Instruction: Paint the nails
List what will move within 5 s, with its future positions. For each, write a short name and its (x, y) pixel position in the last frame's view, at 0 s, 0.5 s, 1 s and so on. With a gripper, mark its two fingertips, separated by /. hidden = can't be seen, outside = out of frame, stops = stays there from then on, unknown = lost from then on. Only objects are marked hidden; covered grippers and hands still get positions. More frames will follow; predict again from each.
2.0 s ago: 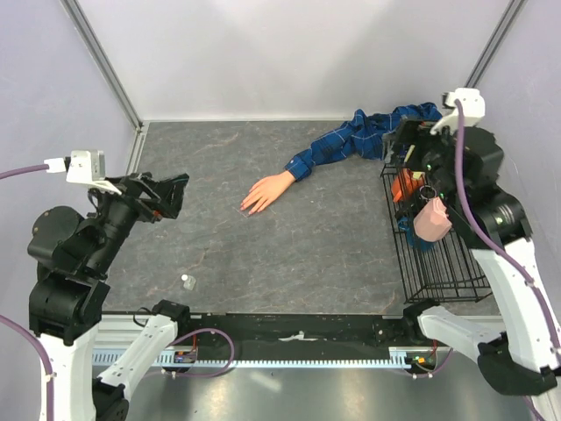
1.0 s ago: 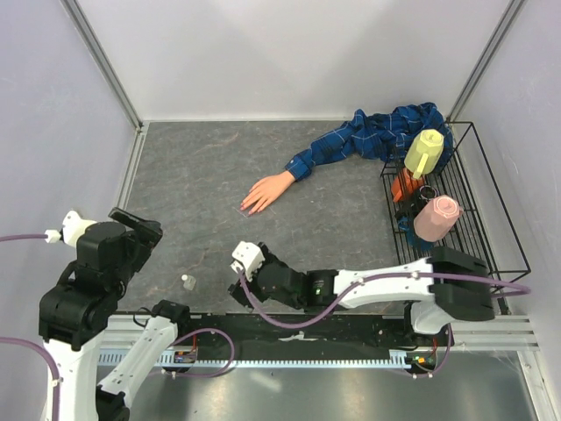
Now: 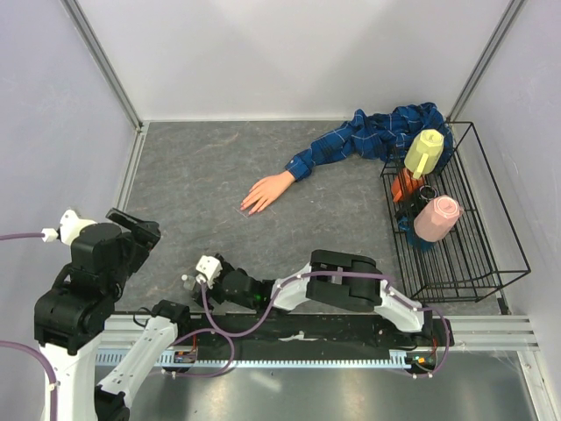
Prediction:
clear nail polish bottle: (189, 283) (189, 283) (189, 283) (224, 271) (245, 263) (254, 258) (258, 259) (262, 260) (265, 256) (278, 283) (282, 281)
white brush cap: (184, 277) (184, 277) (185, 278) (221, 265) hidden hidden hidden hidden hidden (273, 279) (275, 274)
robot's left gripper: (138, 247)/(155, 223) (139, 247)/(157, 223) (138, 247)/(157, 224) (149, 245)/(169, 227) (209, 235)/(222, 232) (239, 247)/(251, 249) (245, 249)/(259, 254) (253, 250)/(262, 253) (260, 250)/(260, 250) (272, 279)/(272, 279) (276, 279)/(276, 279)
robot's right gripper: (194, 295)/(207, 269) (187, 293)/(198, 271) (188, 288)/(193, 278) (218, 277)/(223, 267) (248, 266)/(255, 257) (250, 261)/(256, 251) (253, 259)/(260, 248) (256, 260)/(262, 250) (263, 270)/(277, 245) (279, 292)/(282, 264) (278, 293)/(277, 279)

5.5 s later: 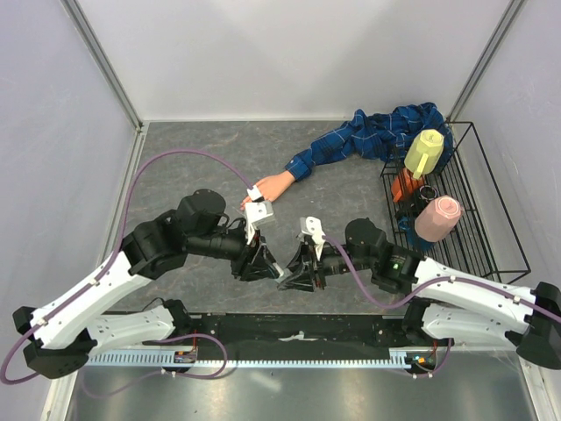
clear nail polish bottle: (284, 275) (288, 271) (291, 267) (292, 266) (290, 245) (294, 219) (294, 213) (293, 236) (293, 246) (293, 247) hidden
white brush cap: (277, 268) (283, 263) (288, 257) (289, 255) hidden hidden (289, 202) (291, 226) (292, 235) (293, 232) hidden
robot's left gripper: (276, 263)/(279, 274) (276, 247)/(279, 266) (292, 245)/(291, 263) (298, 251)/(297, 258) (298, 230)/(299, 234) (292, 189)/(295, 190) (266, 193)/(286, 213) (290, 225)/(297, 251) (299, 229)/(303, 246) (304, 236)/(304, 236) (303, 185)/(304, 186)
robot's right gripper: (278, 285)/(278, 278) (281, 276)/(281, 267) (283, 275)/(282, 267) (284, 274)/(283, 265) (281, 253)/(282, 245) (281, 211)/(287, 205) (282, 221)/(285, 213) (279, 254)/(278, 245) (283, 258)/(281, 248) (283, 255)/(282, 246) (287, 202)/(292, 196)

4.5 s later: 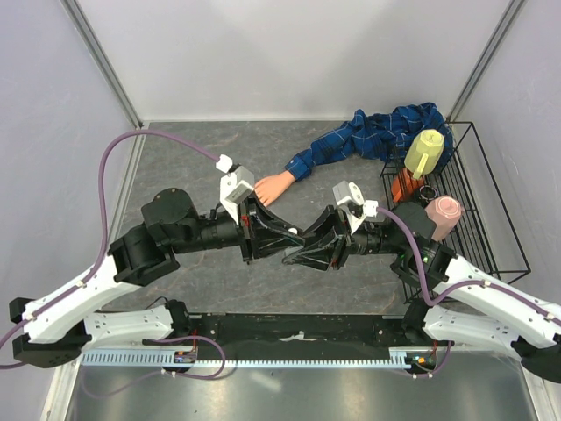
clear nail polish bottle: (293, 247) hidden hidden (289, 230) (290, 238) (290, 237) hidden (299, 210) (294, 236) (293, 231) (295, 196)
white brush cap: (293, 232) hidden hidden (286, 220) (289, 226) (289, 224) hidden (295, 201) (290, 227) (292, 221) hidden
robot's left gripper: (304, 237)/(304, 238) (304, 188)/(304, 188) (291, 176)/(309, 182) (280, 214)/(286, 237) (300, 236)/(300, 250) (297, 218)/(297, 218) (301, 179)/(301, 179) (277, 194)/(294, 209) (296, 217)/(297, 239) (300, 219)/(300, 222) (298, 176)/(298, 176)
robot's right gripper: (283, 257)/(282, 248) (286, 206)/(291, 199) (290, 201)/(295, 195) (281, 251)/(281, 242) (283, 262)/(281, 253) (281, 235)/(282, 227) (291, 193)/(298, 189) (288, 216)/(292, 208) (284, 247)/(285, 238) (283, 240)/(284, 231) (286, 196)/(292, 190)

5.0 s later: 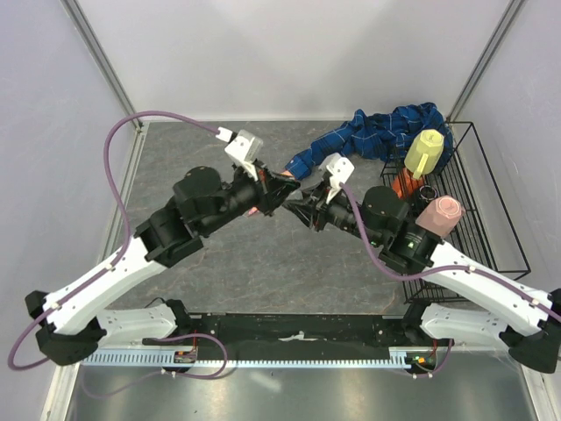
clear nail polish bottle: (295, 196) hidden (300, 230) (296, 239) (290, 227) hidden (279, 199) (276, 234) (280, 242) (280, 219) hidden
white brush cap: hidden hidden (297, 218) (293, 228) hidden hidden (274, 190) (272, 224) (275, 231) hidden hidden
robot's left gripper: (298, 181)/(298, 181) (295, 175)/(313, 181) (271, 197)/(282, 217) (294, 223)/(293, 246) (298, 224)/(298, 225) (284, 166)/(284, 166) (278, 161)/(301, 164) (262, 197)/(269, 216) (285, 227)/(283, 242) (286, 223)/(286, 225) (280, 175)/(280, 175)
robot's right gripper: (284, 201)/(289, 195) (291, 197)/(296, 191) (294, 227)/(297, 219) (286, 255)/(286, 246) (283, 247)/(283, 238) (273, 187)/(279, 181) (273, 194)/(278, 187) (266, 242)/(266, 234) (273, 257)/(271, 249) (275, 247)/(272, 238) (266, 196)/(272, 189)

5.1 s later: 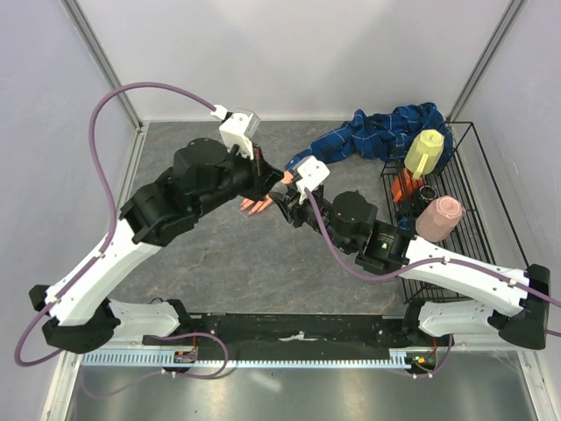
clear nail polish bottle: hidden (278, 207) (290, 216) (295, 224) (290, 212) (289, 213) (290, 220) (292, 226) (291, 222) (290, 212) (288, 203)
white brush cap: hidden (273, 201) (288, 205) (294, 209) (291, 195) (289, 197) (289, 206) (289, 215) hidden hidden hidden
robot's left gripper: (281, 173)/(281, 173) (261, 176)/(282, 185) (271, 203)/(280, 223) (296, 205)/(301, 221) (298, 205)/(298, 205) (285, 182)/(286, 183) (267, 180)/(286, 189) (273, 209)/(281, 234) (289, 212)/(297, 230) (297, 206)/(297, 206) (289, 183)/(289, 183)
robot's right gripper: (270, 193)/(277, 187) (268, 212)/(273, 204) (283, 227)/(282, 219) (288, 238)/(285, 230) (284, 229)/(283, 221) (276, 203)/(283, 197) (277, 215)/(281, 207) (281, 240)/(280, 231) (283, 240)/(282, 231) (282, 232)/(282, 224) (278, 207)/(284, 201)

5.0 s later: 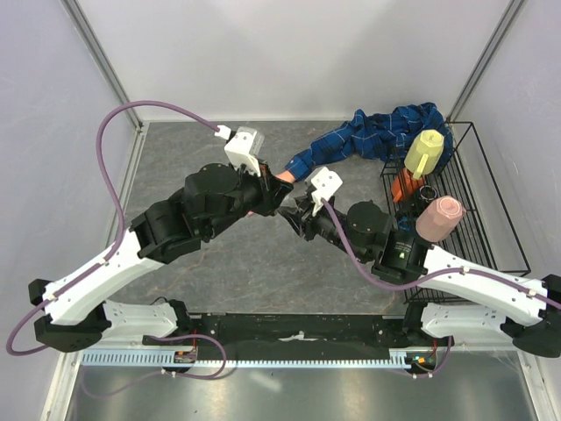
clear nail polish bottle: (288, 203) (289, 216) (286, 228) (283, 223) (287, 217) (294, 215) (295, 217) (297, 219) (313, 219) (310, 216) (315, 211)
white brush cap: hidden (285, 210) (281, 216) (279, 208) (280, 198) (274, 190) (265, 190) (266, 189) hidden hidden hidden
robot's left gripper: (289, 183)/(289, 183) (261, 200)/(282, 217) (277, 216)/(289, 242) (292, 224)/(294, 228) (289, 189)/(290, 189) (278, 191)/(279, 191) (271, 185)/(272, 185) (273, 187)/(273, 187) (239, 190)/(239, 190) (233, 189)/(233, 189) (234, 195)/(234, 195)
robot's right gripper: (279, 207)/(284, 201) (278, 230)/(281, 221) (279, 248)/(278, 239) (279, 249)/(277, 241) (277, 219)/(282, 212) (285, 219)/(289, 211) (286, 225)/(291, 218) (288, 225)/(293, 218) (304, 225)/(308, 218) (302, 222)/(306, 215) (311, 212)/(316, 206)

